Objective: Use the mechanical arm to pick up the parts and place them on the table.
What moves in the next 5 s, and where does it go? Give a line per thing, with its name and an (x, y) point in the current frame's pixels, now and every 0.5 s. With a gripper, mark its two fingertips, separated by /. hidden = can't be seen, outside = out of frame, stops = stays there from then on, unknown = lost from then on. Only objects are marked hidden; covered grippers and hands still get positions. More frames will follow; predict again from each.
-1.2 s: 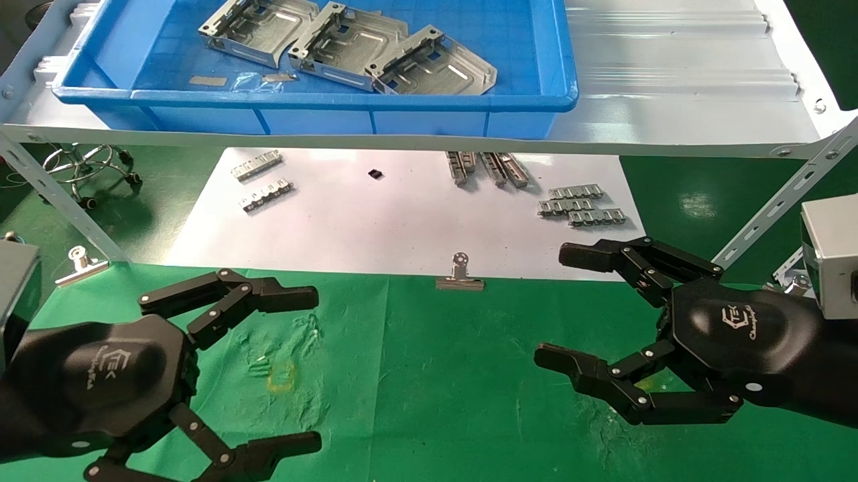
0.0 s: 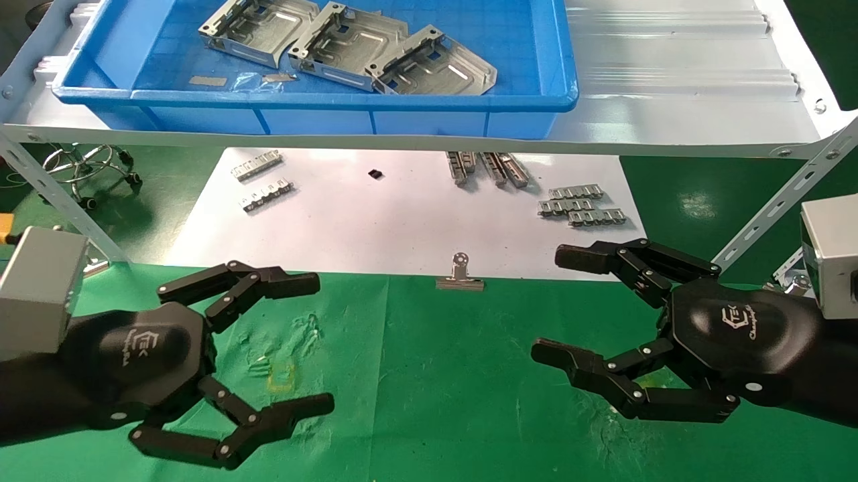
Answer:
silver stamped metal bracket: (349, 47) (349, 47) (349, 47) (349, 47) (349, 47) (347, 46) (342, 45) (333, 25) (328, 23) (323, 118) (292, 274)
robot's left gripper: (307, 391)/(298, 295) (318, 255)/(292, 179) (309, 102)/(269, 48) (322, 63)/(282, 23) (333, 59)/(292, 21) (332, 54)/(295, 25) (320, 45)/(299, 30) (306, 20)/(297, 15) outside (300, 94)/(297, 83) (283, 305)/(283, 293)
robot's right gripper: (503, 347)/(523, 256) (496, 331)/(512, 264) (492, 307)/(499, 281) (494, 296)/(495, 290) stops

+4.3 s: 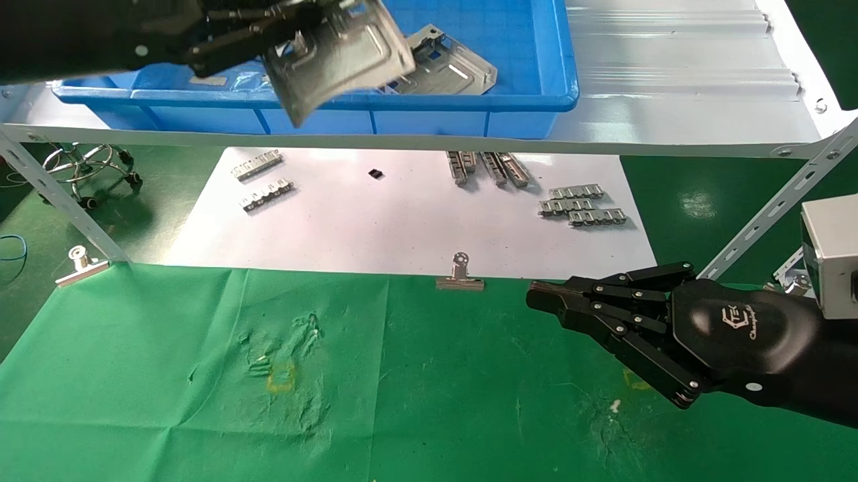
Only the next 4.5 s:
silver stamped metal bracket: (335, 56) (304, 211) (273, 367) (279, 377) (275, 378) stops
robot's left gripper: (305, 32)/(300, 22) (291, 218)/(290, 206) (266, 362)/(267, 351) (268, 355)/(269, 346) (266, 358)/(267, 349) (266, 350)/(267, 336) (273, 372)/(274, 333) (289, 385)/(288, 319) (301, 396)/(297, 314) (301, 415)/(300, 318)
robot's right gripper: (494, 296)/(495, 291) (494, 296)/(495, 291) (494, 296)/(495, 291) (494, 296)/(495, 291) (494, 296)/(495, 291) (494, 296)/(495, 291) (494, 296)/(495, 290) (492, 308)/(499, 280) (496, 331)/(512, 264) (504, 347)/(523, 255)

